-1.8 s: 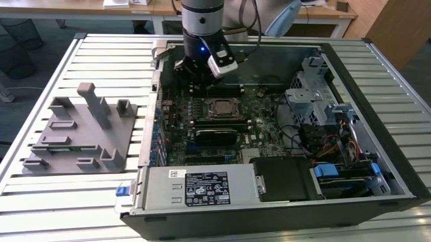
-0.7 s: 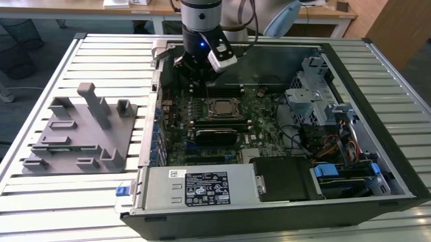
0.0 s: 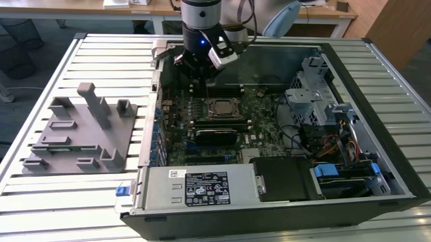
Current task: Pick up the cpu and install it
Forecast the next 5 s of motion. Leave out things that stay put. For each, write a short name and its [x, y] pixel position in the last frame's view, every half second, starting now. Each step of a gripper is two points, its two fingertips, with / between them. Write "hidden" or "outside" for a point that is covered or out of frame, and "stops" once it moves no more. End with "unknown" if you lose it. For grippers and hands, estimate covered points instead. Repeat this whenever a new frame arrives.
metal CPU socket locking lever: [207, 91] [207, 91] [207, 91] [207, 91] [207, 91] [207, 91] [208, 90] [215, 92] [220, 93] stops

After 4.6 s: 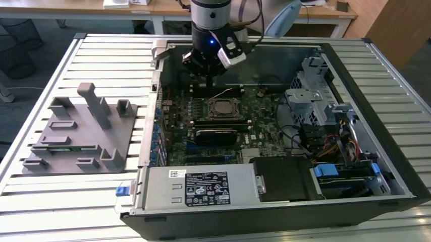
gripper: [208, 88]/[208, 88] [208, 88]/[208, 88] [209, 89]/[208, 89] [209, 89]/[209, 89] [213, 90]/[213, 90] [215, 91]/[215, 91] [218, 92]/[217, 92] [219, 93]/[219, 93] stops

